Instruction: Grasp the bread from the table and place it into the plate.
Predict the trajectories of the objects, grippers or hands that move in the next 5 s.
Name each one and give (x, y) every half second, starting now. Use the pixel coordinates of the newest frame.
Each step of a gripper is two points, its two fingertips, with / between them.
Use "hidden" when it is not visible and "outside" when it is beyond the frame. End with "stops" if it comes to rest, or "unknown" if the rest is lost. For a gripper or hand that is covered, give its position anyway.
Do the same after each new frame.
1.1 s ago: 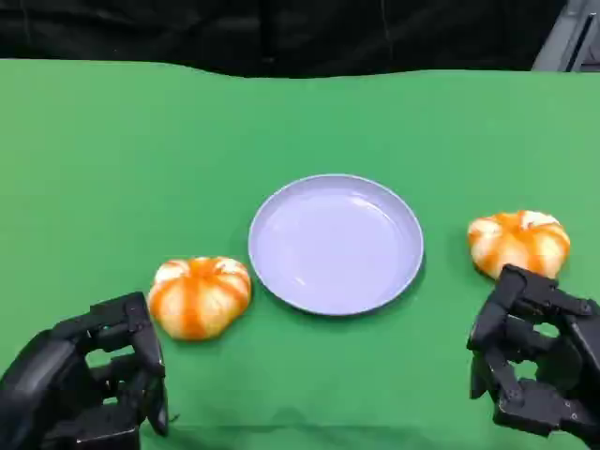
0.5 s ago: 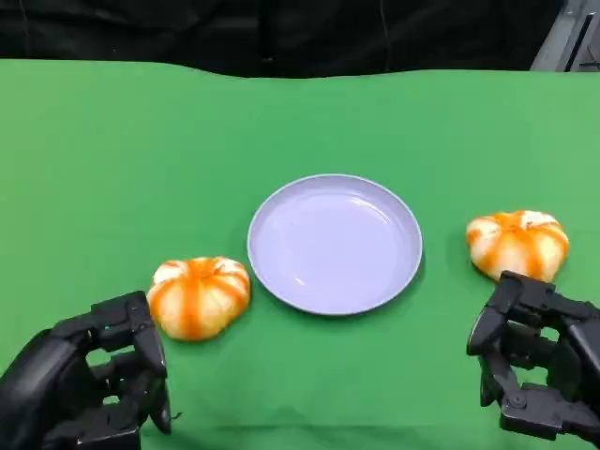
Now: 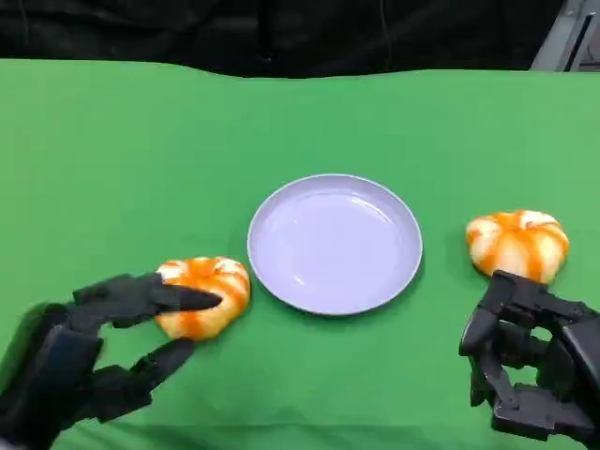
orange-striped bread bun: (200, 297) (200, 297) (199, 297) (198, 293) (197, 284) (187, 263) (178, 241) (209, 217) (266, 192) (309, 192) (327, 226)
left gripper: (194, 343)/(222, 300) (201, 353)/(213, 265) (212, 359)/(212, 262) (213, 335)/(212, 257) (202, 318)/(210, 262) (199, 292)/(201, 243) (197, 266)/(191, 224) (227, 244)/(220, 204) (278, 225)/(275, 182) (314, 228)/(319, 187) (326, 258)/(339, 222)
right gripper: (480, 361)/(463, 353) (480, 362)/(463, 354) (480, 364)/(463, 357) (479, 368)/(462, 362) (478, 371)/(461, 365) (478, 371)/(461, 364) (477, 370)/(460, 364) (476, 371)/(459, 365) (473, 372)/(456, 366) (467, 374)/(451, 368) (459, 377)/(442, 371)

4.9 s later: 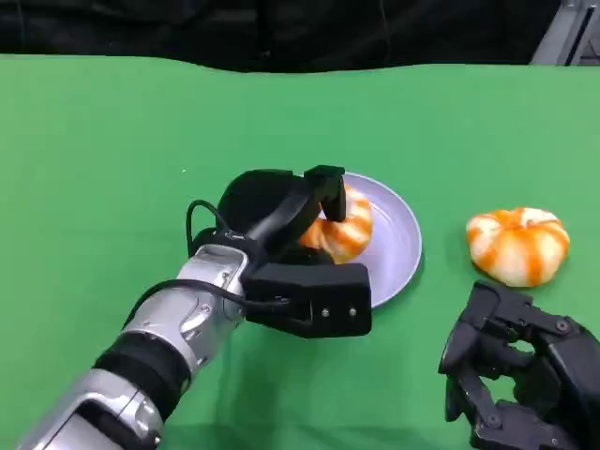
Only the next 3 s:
orange-striped bread bun: (327, 223) (326, 238) (329, 252) (331, 257) stops
left gripper: (326, 257)/(339, 220) (325, 262)/(339, 227) (319, 271)/(333, 208) (324, 266)/(328, 173) (277, 245)/(310, 193) (120, 373)/(105, 368) (120, 361)/(107, 377)
right gripper: (459, 377)/(442, 371) (459, 377)/(442, 371) (459, 378)/(442, 373) (458, 378)/(440, 373) (455, 374)/(437, 368) (456, 366)/(438, 359) (462, 368)/(445, 361)

